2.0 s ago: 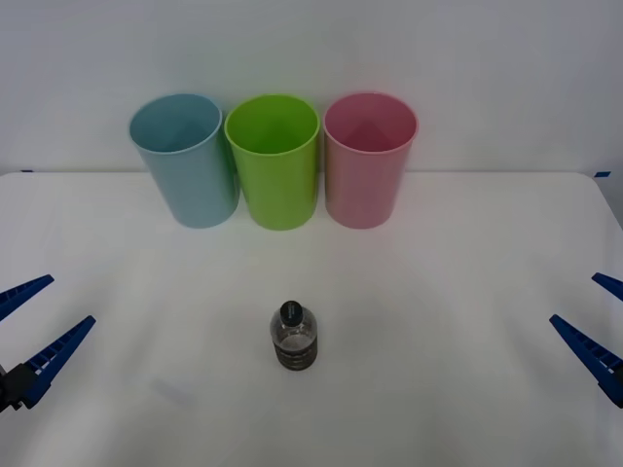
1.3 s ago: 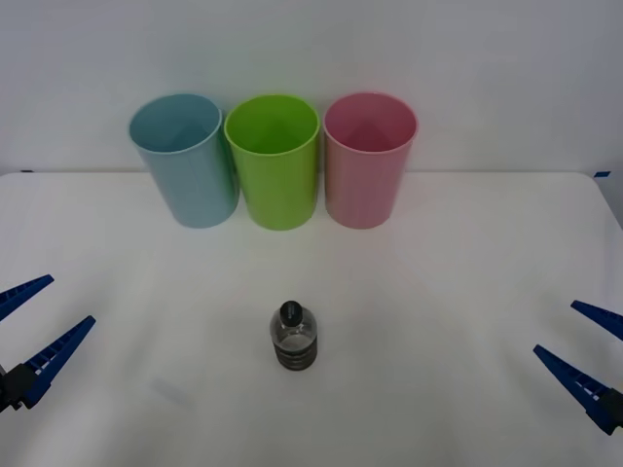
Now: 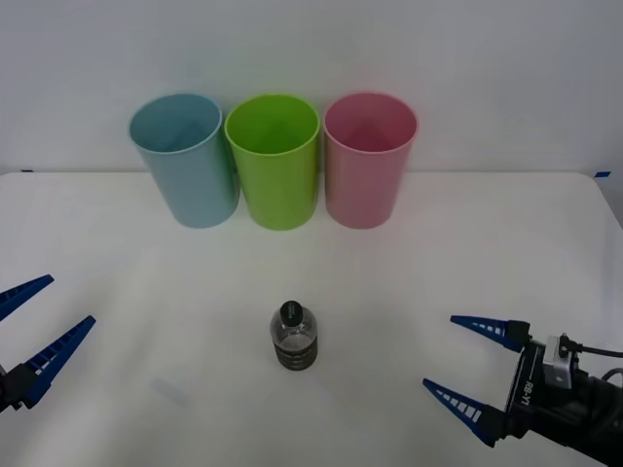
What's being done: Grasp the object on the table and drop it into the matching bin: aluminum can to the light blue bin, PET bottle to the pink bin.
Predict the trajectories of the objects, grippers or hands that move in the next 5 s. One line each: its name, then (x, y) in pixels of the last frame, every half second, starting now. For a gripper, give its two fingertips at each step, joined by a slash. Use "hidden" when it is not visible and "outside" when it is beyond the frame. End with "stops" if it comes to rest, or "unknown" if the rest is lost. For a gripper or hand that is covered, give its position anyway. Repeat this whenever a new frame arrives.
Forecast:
PET bottle with black cap: (294, 337) (294, 337) (294, 337) (294, 337) (294, 337) (294, 337) (294, 337) (294, 337) (297, 335) (315, 317) (344, 287)
robot's right gripper: (428, 378)/(453, 321) (387, 380)/(413, 321) (347, 378)/(374, 320) (313, 370)/(345, 315) (284, 367)/(318, 313) (268, 362)/(305, 310) (262, 356)/(301, 306) (269, 347)/(296, 313) (277, 334)/(286, 322) (295, 316)/(304, 305) (324, 285)/(333, 274)

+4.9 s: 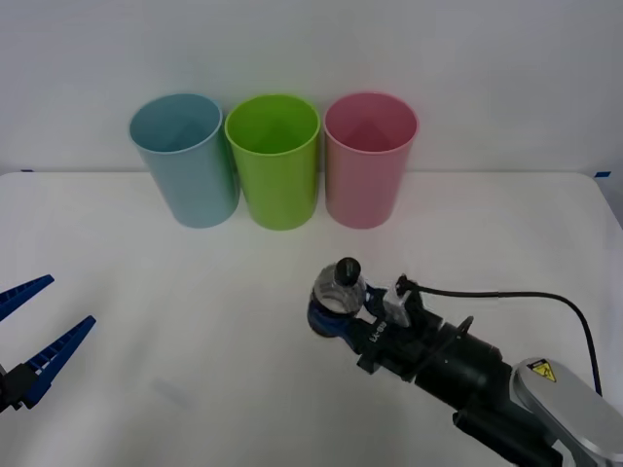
PET bottle with black cap: (335, 299) (370, 254) (398, 207) (417, 154) (428, 105) (423, 72) (398, 60) (386, 57) (384, 57) (371, 156) hidden
robot's right gripper: (317, 294)/(326, 283) (347, 251)/(356, 240) (374, 204)/(383, 194) (387, 153)/(396, 145) (404, 101)/(413, 95) (399, 67)/(409, 63) (377, 52)/(387, 49) (365, 51)/(376, 48) (364, 51)/(378, 48) (348, 57)/(396, 43) (362, 74)/(411, 56)

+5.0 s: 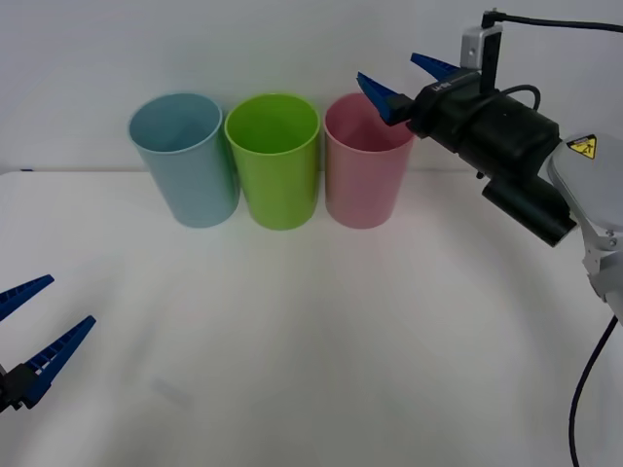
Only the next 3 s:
robot's right gripper: (362, 74)/(411, 56) (388, 120)/(435, 95) (420, 184)/(466, 152) (440, 243)/(485, 203) (462, 292)/(505, 247) (479, 335)/(513, 288) (492, 372)/(520, 321)

